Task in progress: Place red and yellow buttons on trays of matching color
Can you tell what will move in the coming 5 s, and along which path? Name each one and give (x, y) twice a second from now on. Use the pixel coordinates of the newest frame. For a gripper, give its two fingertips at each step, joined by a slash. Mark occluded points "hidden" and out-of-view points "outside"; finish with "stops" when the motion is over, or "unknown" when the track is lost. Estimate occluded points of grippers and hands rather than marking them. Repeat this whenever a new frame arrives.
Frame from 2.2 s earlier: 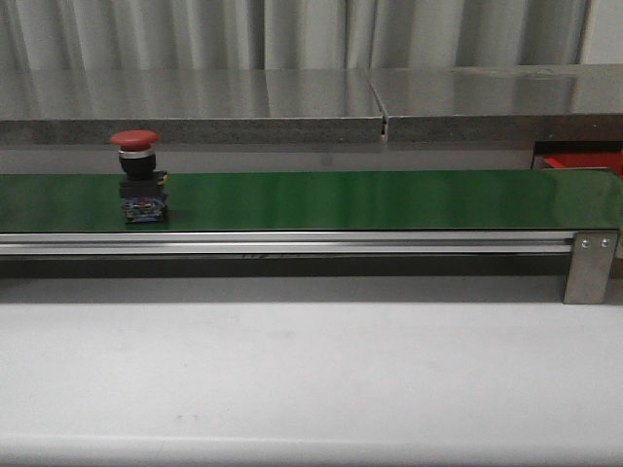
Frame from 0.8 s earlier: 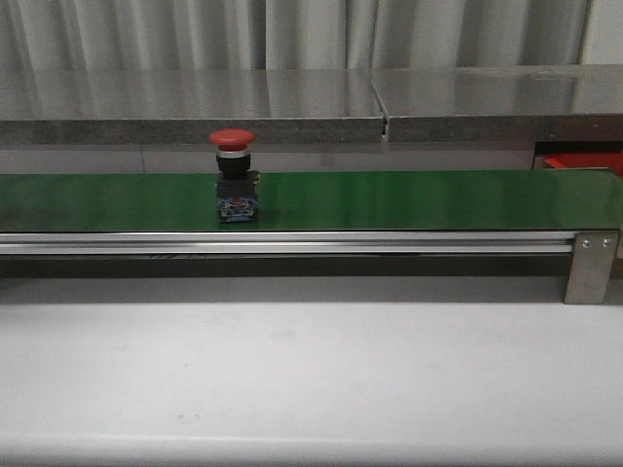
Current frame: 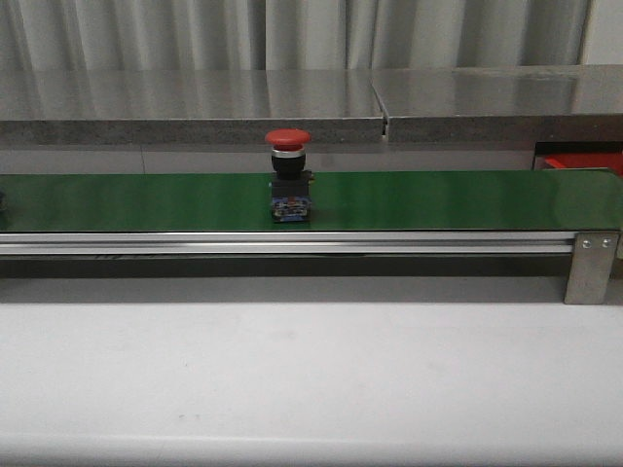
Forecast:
red push button: (290, 176) (324, 176) (357, 175) (390, 175) (424, 175) (451, 173) hidden hidden hidden hidden hidden
yellow push button: (0, 199) (15, 186) (33, 176) (64, 176) (95, 175) (127, 175) (160, 174) (193, 174) (227, 174) (260, 174) (292, 173)
robot's right gripper: outside outside (481, 12)/(512, 8) (404, 96)/(457, 91) (385, 144)/(435, 137) (422, 144)/(453, 138) (568, 34)/(603, 30) outside outside outside outside

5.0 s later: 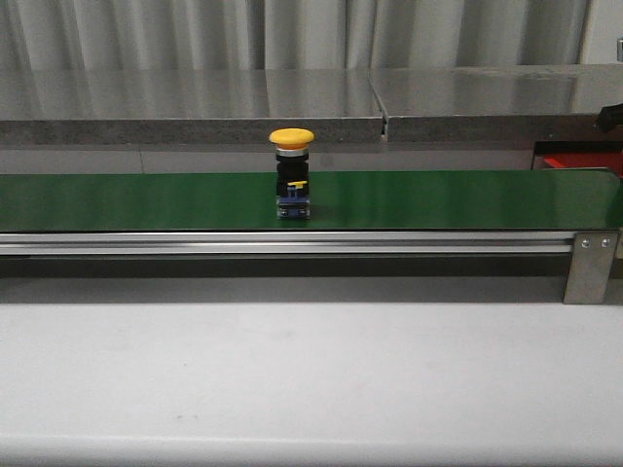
yellow push button: (292, 173) (324, 173) (361, 173) (397, 173) (433, 172) (464, 172) (493, 163) hidden hidden hidden hidden
robot's right gripper: outside outside outside (538, 44)/(591, 43) (492, 99)/(541, 102) (445, 150)/(489, 151) (448, 147)/(478, 146) (592, 83)/outside outside outside outside

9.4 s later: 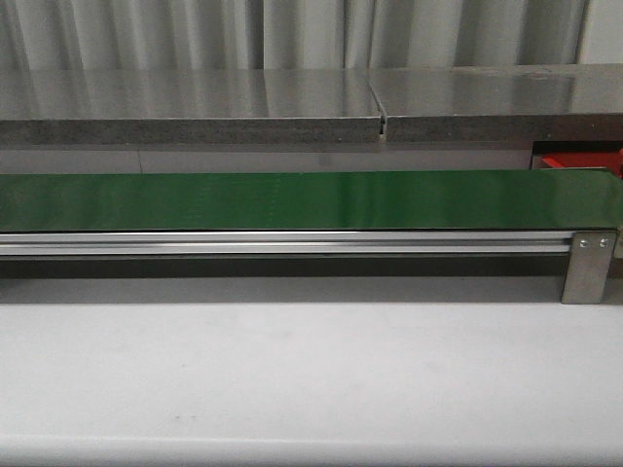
yellow push button: hidden hidden hidden hidden hidden hidden hidden hidden (1, 183) (8, 177) (31, 172)

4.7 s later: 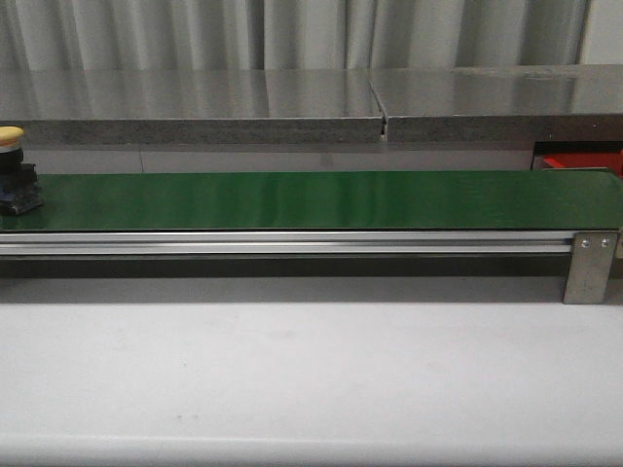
yellow push button: (14, 172) (44, 172) (74, 171) (104, 170) (133, 170) (163, 170) (192, 170) (223, 170) (256, 169) (287, 169) (318, 169)
robot's right gripper: outside outside outside outside outside outside outside outside outside outside (423, 23)/(472, 22)

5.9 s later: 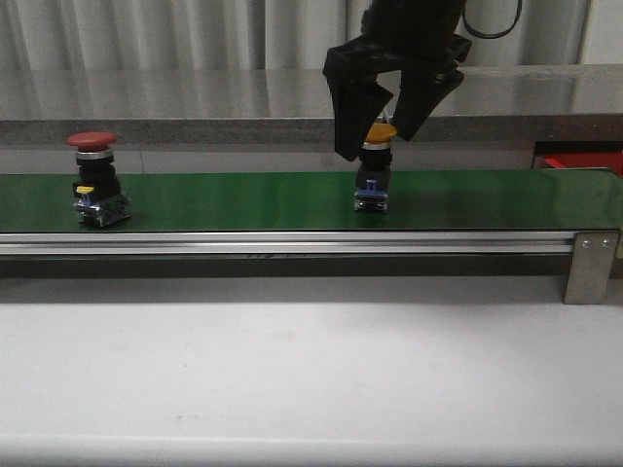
yellow push button: (375, 168) (392, 161) (522, 83) hidden hidden hidden hidden hidden hidden hidden hidden
red push button: (98, 181) (129, 180) (163, 180) (196, 180) (229, 180) (263, 179) (296, 179) (331, 179) (365, 178) (397, 178) (420, 178)
robot's right gripper: (346, 141)/(392, 131) (369, 135)/(397, 129) (500, 51)/(533, 49) outside outside outside outside outside (497, 131)/(545, 117) (412, 148)/(451, 135) (402, 156)/(427, 148)

